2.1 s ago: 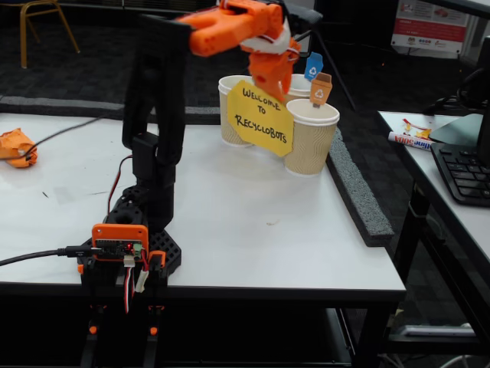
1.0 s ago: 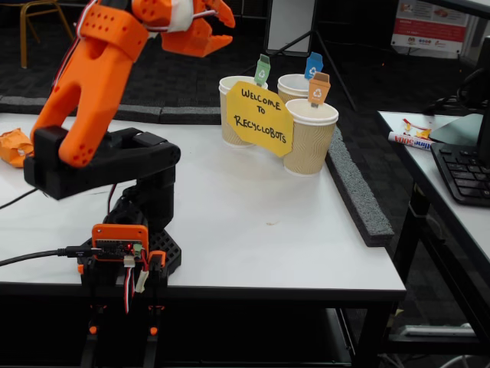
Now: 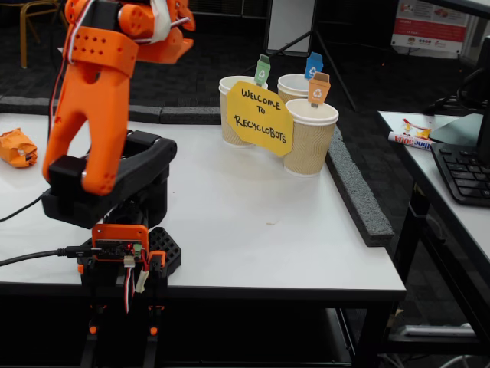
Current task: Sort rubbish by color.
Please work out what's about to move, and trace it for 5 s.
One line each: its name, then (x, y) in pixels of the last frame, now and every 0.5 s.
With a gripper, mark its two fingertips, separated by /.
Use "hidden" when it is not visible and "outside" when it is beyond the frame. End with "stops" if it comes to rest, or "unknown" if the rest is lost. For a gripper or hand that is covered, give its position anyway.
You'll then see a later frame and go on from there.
crumpled orange paper ball: (18, 148) (18, 148) (18, 148) (18, 148) (18, 148) (18, 148) (18, 148) (18, 148) (20, 146) (26, 143) (41, 132)
orange robot gripper: (193, 41)/(193, 28) (131, 40)/(131, 27) (88, 57)/(86, 43) (61, 76)/(58, 61) (58, 108)/(55, 94) (55, 147)/(47, 135) (46, 149)/(35, 132) (33, 154)/(13, 128) (26, 157)/(5, 131) (28, 156)/(14, 135) (42, 142)/(33, 122)

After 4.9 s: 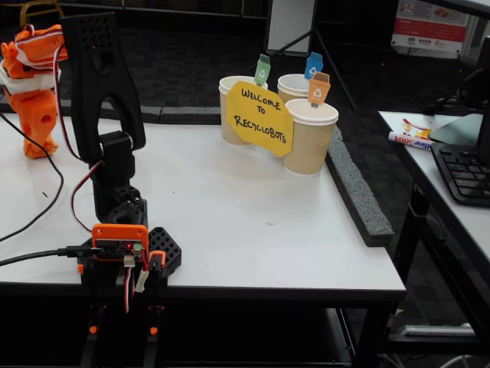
crumpled orange paper ball: (38, 140) (53, 97) (68, 53) (95, 35) (130, 34) (165, 35) (195, 43) (225, 51) (234, 53) (227, 53) (221, 53)
orange robot gripper: (39, 151)/(29, 131) (55, 107)/(47, 87) (70, 64)/(65, 44) (96, 46)/(94, 25) (129, 46)/(130, 24) (161, 48)/(164, 24) (188, 56)/(192, 31) (214, 64)/(221, 38) (222, 67)/(228, 41) (217, 66)/(222, 41) (211, 65)/(216, 41)

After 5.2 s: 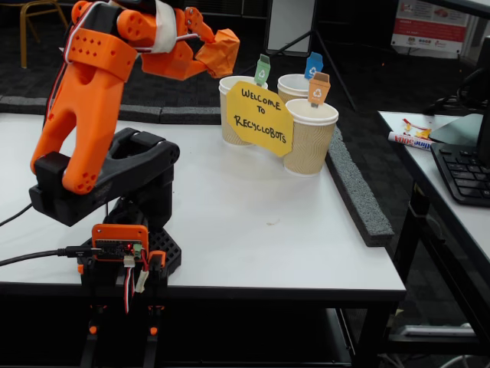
crumpled orange paper ball: (218, 53) (214, 49) (209, 45) (212, 42) (241, 48) (274, 54) (312, 66) (323, 74) hidden hidden hidden
orange robot gripper: (209, 65)/(214, 41) (204, 61)/(209, 37) (200, 57)/(205, 33) (202, 54)/(207, 31) (232, 58)/(238, 36) (264, 63)/(271, 42) (301, 74)/(308, 54) (310, 81)/(317, 64) (296, 78)/(302, 63) (281, 75)/(286, 63) (263, 71)/(267, 61)

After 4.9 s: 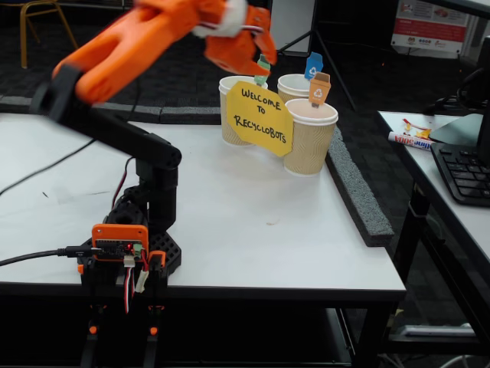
orange robot gripper: (269, 73)/(274, 63) (238, 65)/(241, 53) (207, 57)/(207, 44) (142, 46)/(142, 33) (83, 55)/(80, 41) (68, 68)/(65, 54) (60, 76)/(57, 62) (73, 82)/(71, 69) (172, 83)/(173, 70) (206, 77)/(207, 64) (207, 57)/(208, 44)

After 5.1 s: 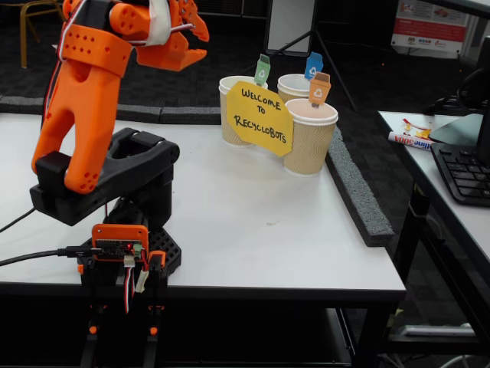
orange robot gripper: (207, 53)/(207, 40) (194, 68)/(196, 56) (165, 135)/(166, 123) (164, 138)/(165, 126) (164, 152)/(165, 140) (162, 158)/(164, 146) (158, 179)/(161, 168) stops

